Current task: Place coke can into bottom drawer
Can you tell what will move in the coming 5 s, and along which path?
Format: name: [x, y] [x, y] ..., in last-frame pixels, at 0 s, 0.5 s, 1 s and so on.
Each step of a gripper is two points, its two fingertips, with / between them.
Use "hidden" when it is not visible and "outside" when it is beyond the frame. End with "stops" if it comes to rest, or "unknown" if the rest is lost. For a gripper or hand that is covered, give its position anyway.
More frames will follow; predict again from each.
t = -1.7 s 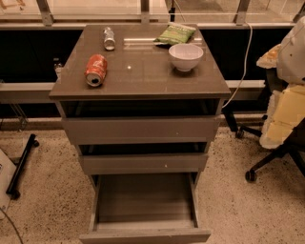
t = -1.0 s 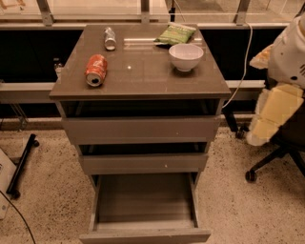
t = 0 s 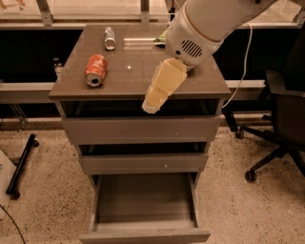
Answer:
robot gripper with yellow fingers: [149, 109]/[171, 51] [137, 106]/[161, 51] [125, 102]/[151, 50] [107, 94]/[132, 49] [99, 90]/[124, 49] [94, 88]/[119, 49] [85, 84]/[113, 51] [76, 80]/[104, 52] [72, 78]/[100, 54] [72, 76]/[97, 56] [81, 73]/[97, 61]

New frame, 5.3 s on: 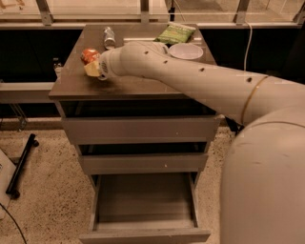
red coke can: [96, 64] [106, 66] [117, 76] [119, 86] [116, 108] [122, 113] [125, 123] [134, 137] [143, 150] [144, 152] [142, 158]
robot gripper with yellow fingers: [86, 70]/[100, 60] [98, 71]/[112, 62] [111, 83]/[125, 75] [113, 96]/[129, 86] [112, 120]/[129, 108] [117, 124]/[134, 113] [120, 134]/[137, 122] [127, 147]/[144, 137] [136, 160]/[152, 151] [138, 161]/[153, 153] [136, 167]/[151, 158]

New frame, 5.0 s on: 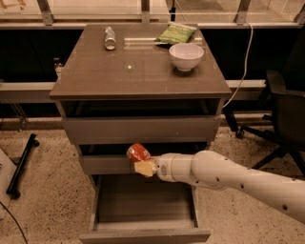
red coke can: [142, 158] [142, 167] [143, 176] [144, 180] [142, 183] [140, 187] [139, 190] [140, 194] [143, 198] stops
robot gripper with yellow fingers: [136, 167]/[151, 158] [137, 175]/[151, 167] [137, 183]/[152, 176] [138, 187]/[152, 180] [136, 190]/[150, 183] [135, 193]/[148, 187] [133, 195]/[147, 190] [135, 198]/[148, 193] [138, 200]/[150, 195] stops

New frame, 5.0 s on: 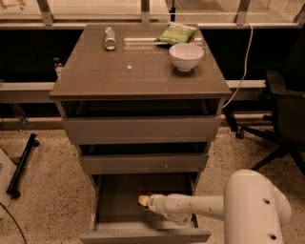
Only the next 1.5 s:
red coke can: [145, 197] [147, 201] [149, 205] [151, 208]
robot gripper with yellow fingers: [139, 200]/[151, 195] [140, 204]/[153, 198] [140, 209]/[155, 202] [140, 212]/[156, 204]

